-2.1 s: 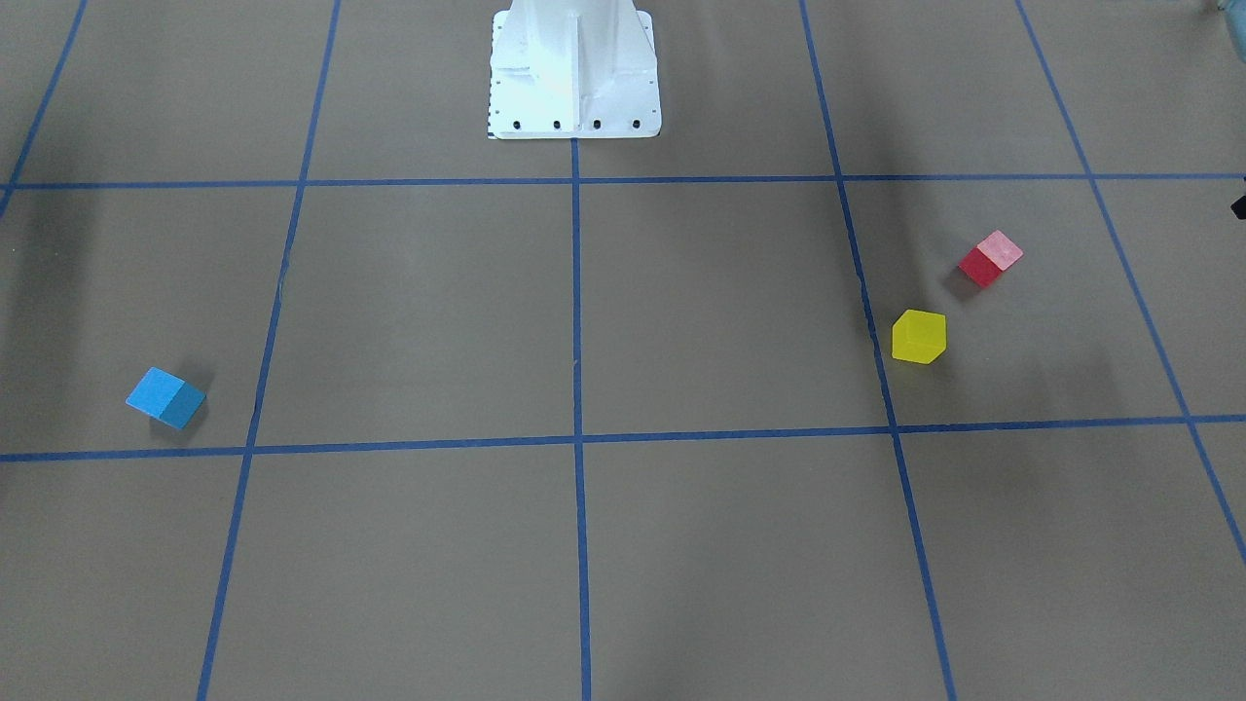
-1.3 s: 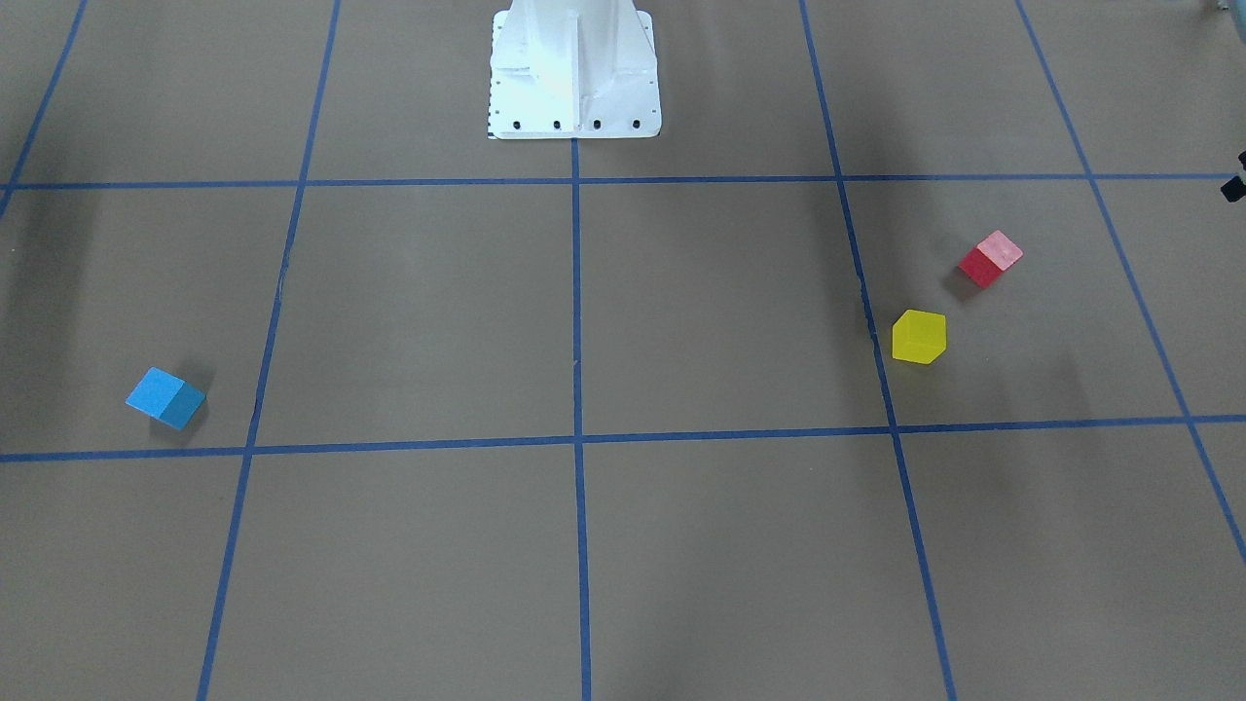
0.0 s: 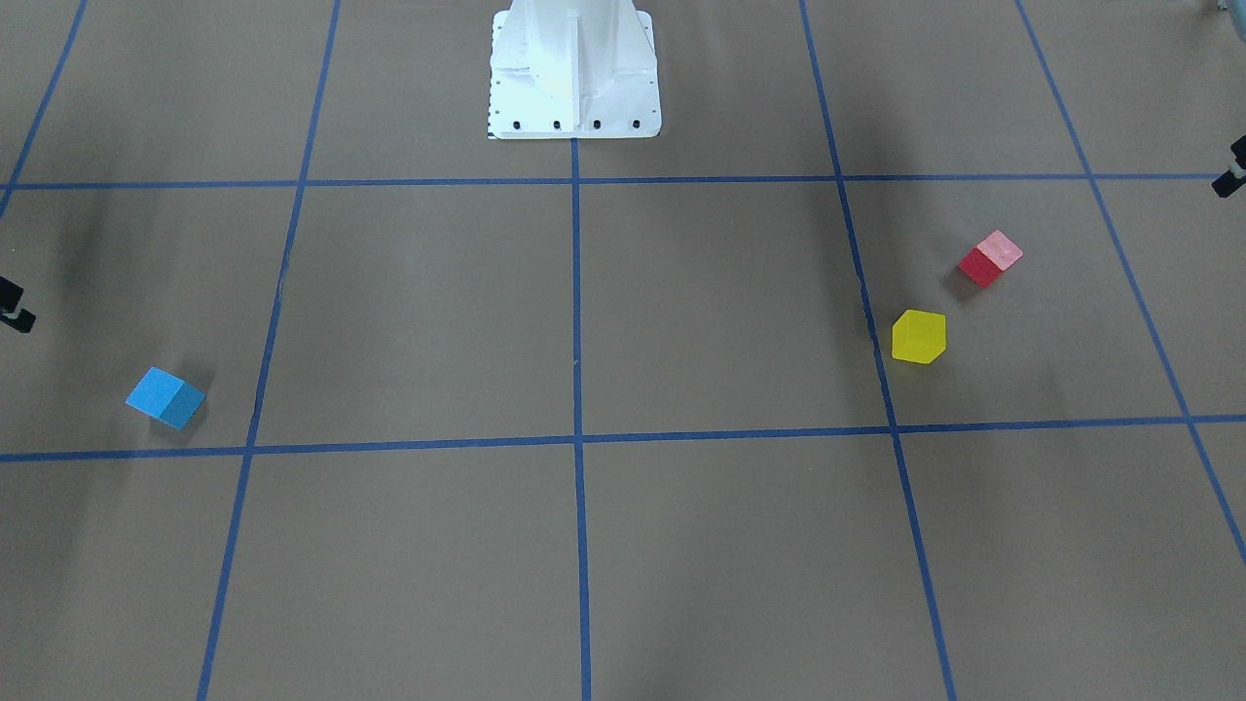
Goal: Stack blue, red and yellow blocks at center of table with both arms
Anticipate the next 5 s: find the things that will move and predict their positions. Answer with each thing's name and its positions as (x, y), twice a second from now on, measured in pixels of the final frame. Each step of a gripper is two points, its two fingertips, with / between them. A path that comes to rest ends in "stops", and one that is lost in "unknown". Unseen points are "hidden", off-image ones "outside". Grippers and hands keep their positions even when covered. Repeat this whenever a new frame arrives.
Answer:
blue block: (165, 399) (165, 399) (165, 399) (165, 399) (174, 399) (292, 394) (446, 367) (535, 354) (565, 354) stops
robot's right gripper: (25, 325)/outside (152, 365)/(84, 362) (195, 403)/(129, 394) (191, 409)/(126, 398) (185, 409)/(149, 403) (297, 405)/(260, 400) (471, 371)/(433, 368) (569, 359)/(530, 356) (583, 362)/(545, 359) stops

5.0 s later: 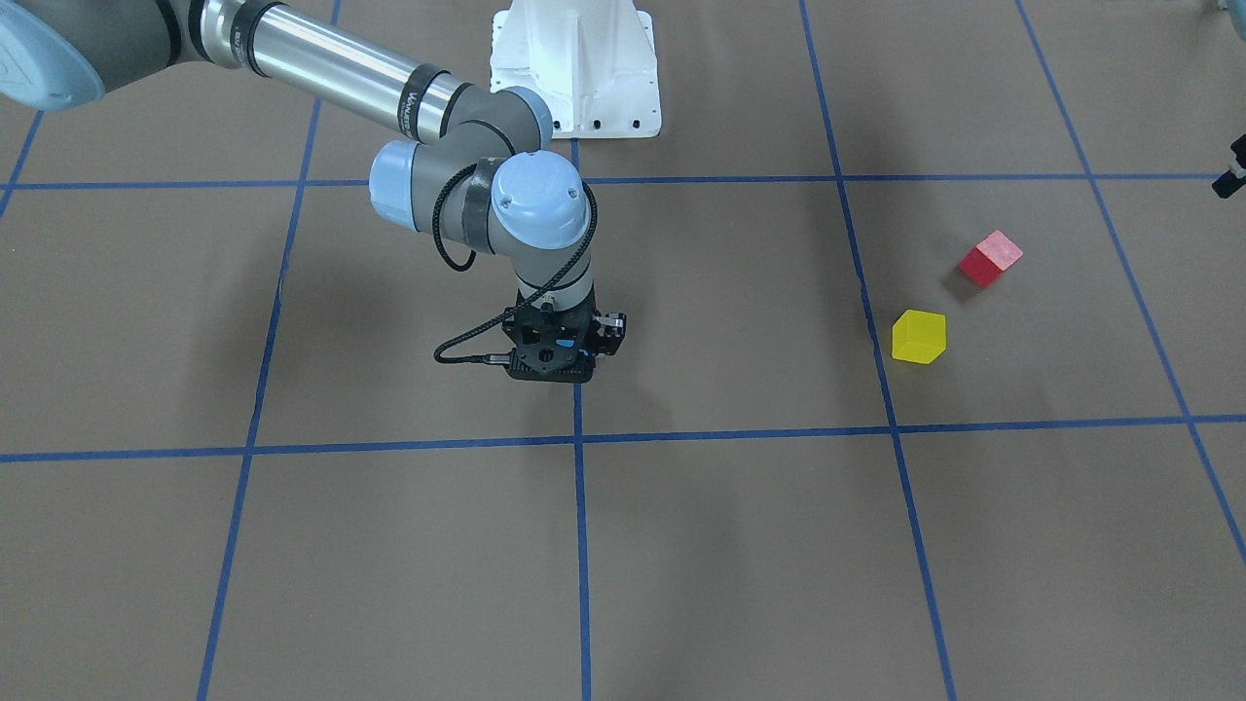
red block: (989, 259) (989, 259) (989, 259) (989, 259) (989, 259) (989, 259) (989, 259) (989, 259) (988, 260) (928, 264) (827, 270)
robot's left gripper: outside/(1221, 194) outside/(1221, 194) outside/(1221, 194) outside/(1220, 196) (1224, 249)/(1156, 243) (1091, 259)/(1036, 273) (1064, 242)/(1019, 266) (1034, 239)/(990, 264) (1022, 247)/(977, 272) (1002, 254)/(972, 270) (930, 221)/(900, 231)
robot's right gripper: (590, 364)/(553, 362) (596, 366)/(559, 364) (597, 367)/(556, 366) (609, 363)/(540, 363) (542, 351)/(470, 350) (411, 339)/(337, 338) (347, 348)/(272, 345) (338, 347)/(263, 343) (337, 347)/(262, 342) (333, 345)/(257, 340) (322, 344)/(248, 339)

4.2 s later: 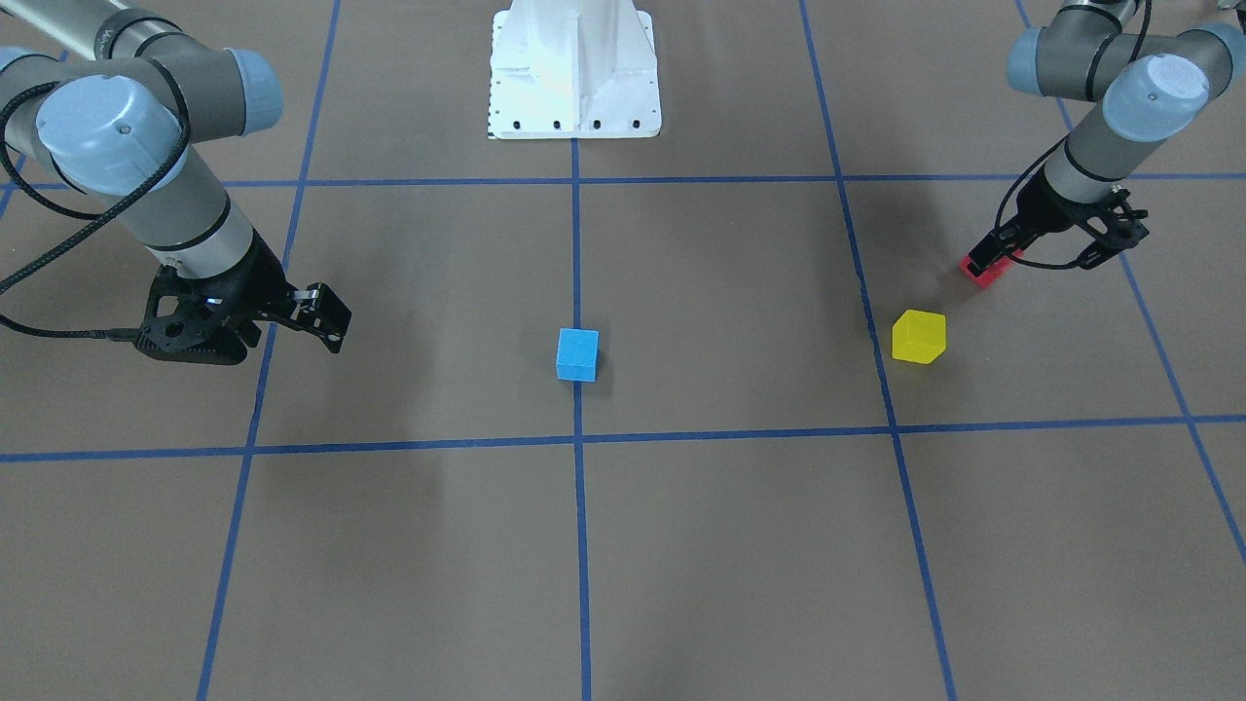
red block: (987, 261) (886, 266) (785, 272) (691, 282) (627, 311) (578, 334) stops
robot's left gripper: (1017, 249)/(973, 273) (986, 244)/(959, 257) (865, 228)/(831, 235) (691, 292)/(649, 292) (613, 332)/(571, 326) (597, 337)/(556, 331) (599, 341)/(558, 334) stops
robot's right gripper: (336, 347)/(261, 342) (331, 344)/(255, 339) (311, 347)/(236, 341) (241, 356)/(165, 351) (189, 352)/(112, 349) stops

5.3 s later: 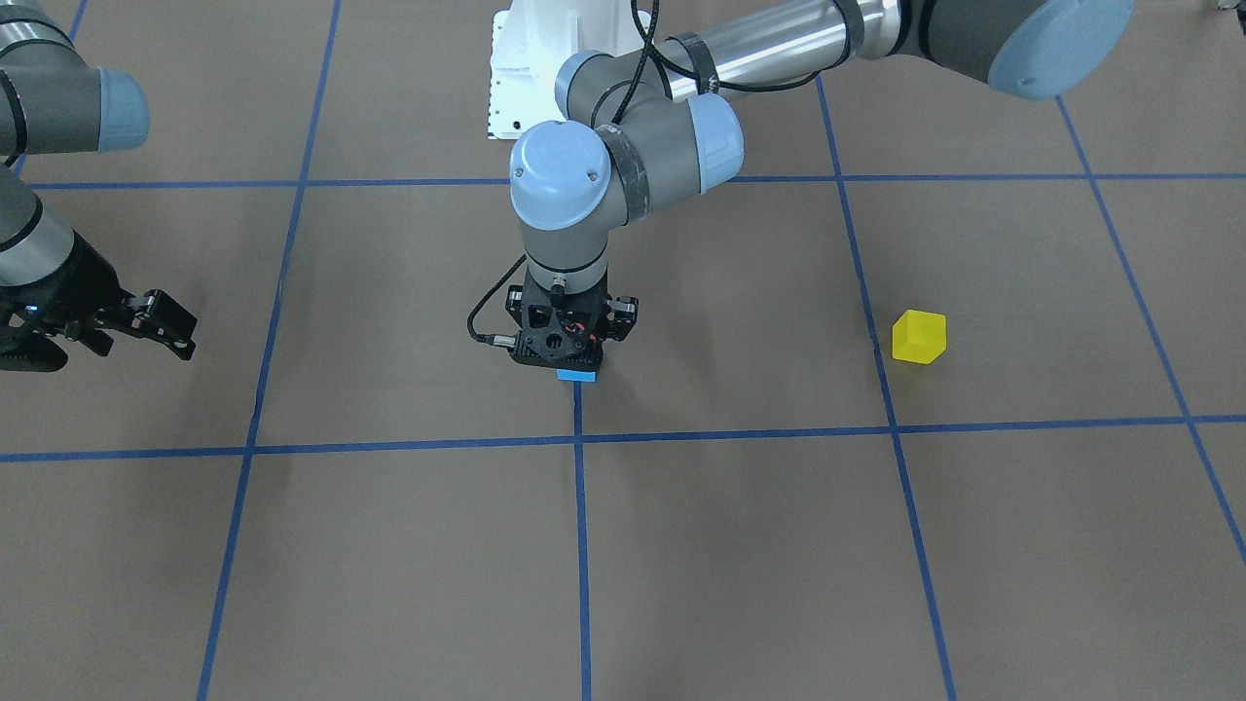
yellow block: (919, 337) (919, 337) (919, 337) (919, 337) (919, 337) (919, 337) (919, 337) (918, 336) (917, 336) (913, 335) (819, 338)
robot's left gripper: (596, 348)/(555, 343) (598, 348)/(558, 343) (590, 344)/(547, 340) (600, 343)/(530, 336) (637, 330)/(563, 321) (797, 295)/(725, 279) (944, 307)/(874, 287) (964, 333)/(896, 315) (958, 354)/(891, 338) (931, 346)/(893, 336) (844, 349)/(802, 340)

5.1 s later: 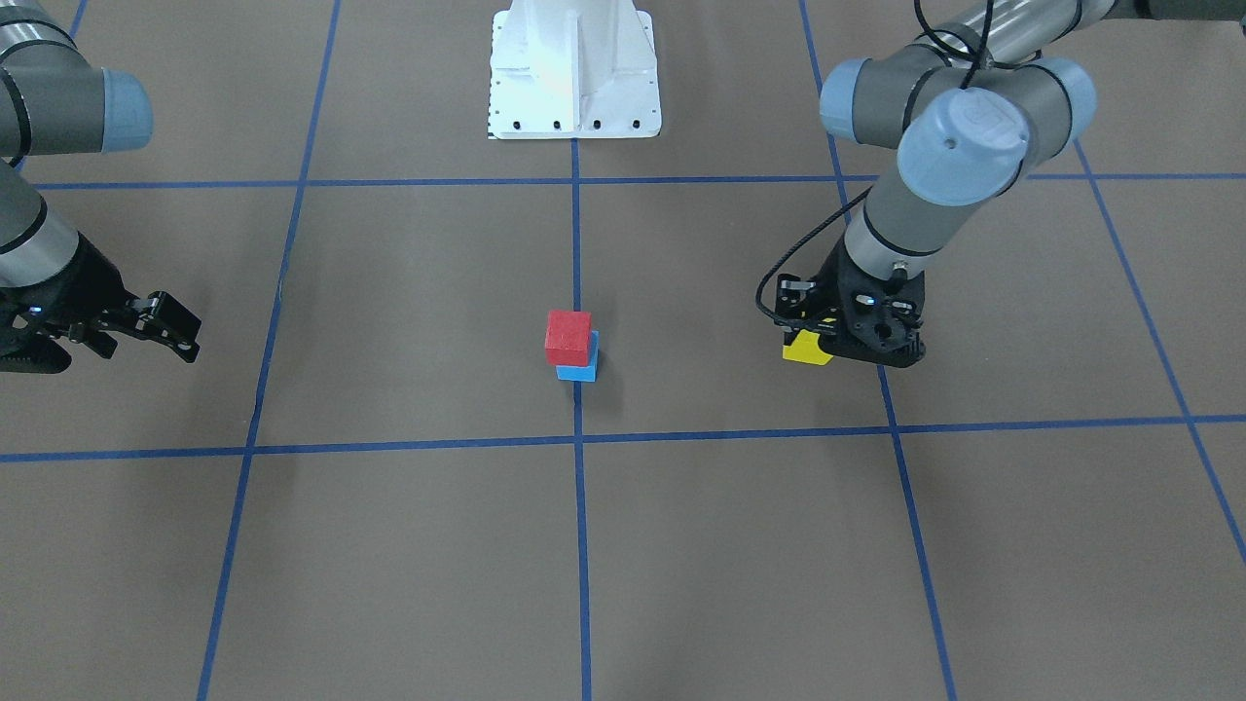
yellow block: (810, 339) (726, 336) (642, 333) (574, 330) (573, 327) (571, 323) stops
robot's left gripper: (829, 350)/(787, 342) (668, 358)/(623, 352) (607, 349)/(562, 344) (596, 344)/(552, 339) (594, 342)/(550, 337) (595, 337)/(551, 333) (593, 332)/(549, 329) (591, 330)/(547, 327) (597, 327)/(535, 322) (609, 308)/(531, 302) (778, 273)/(704, 257)

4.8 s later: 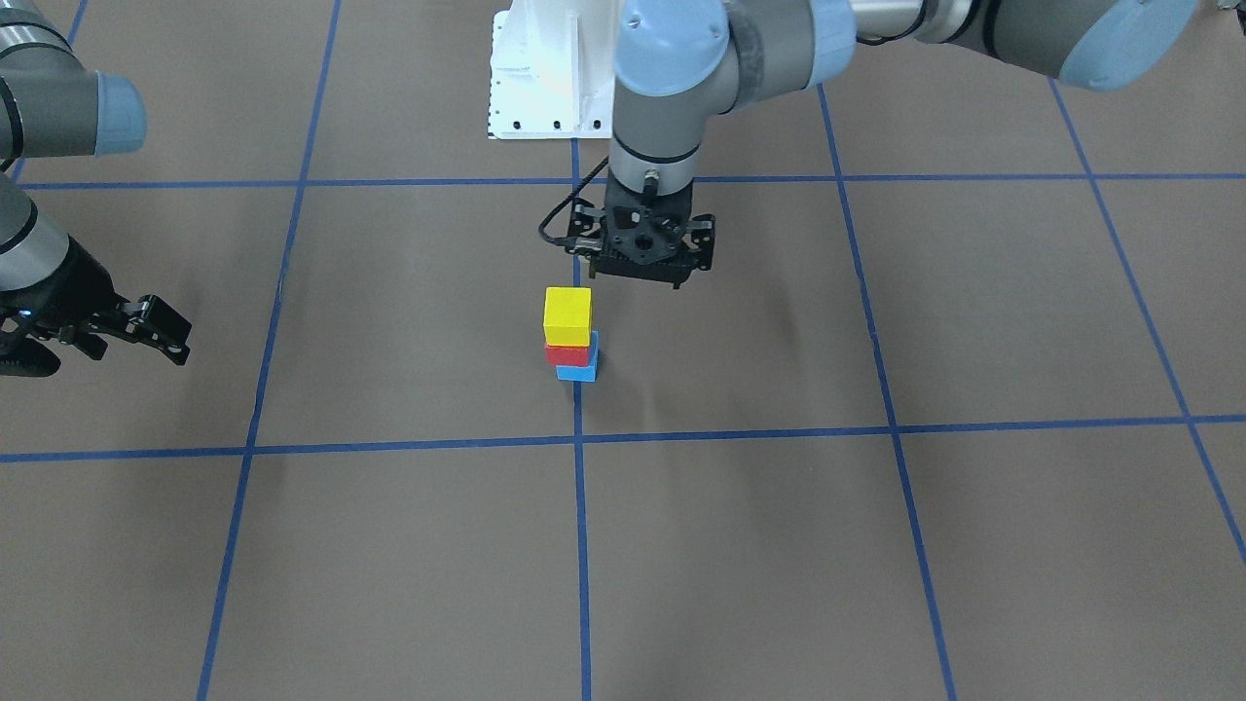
robot's left gripper: (673, 286)/(597, 275) (918, 274)/(843, 254) (1147, 282)/(1073, 256) (1232, 283)/(1159, 258) outside/(1189, 260) outside/(1203, 262) outside/(1203, 262) outside/(1210, 260) outside/(1221, 242) outside/(1219, 213) outside/(1226, 208)
robot's right gripper: (183, 359)/(106, 354) (172, 354)/(97, 352) (87, 342)/(11, 343) outside outside outside outside outside outside outside outside

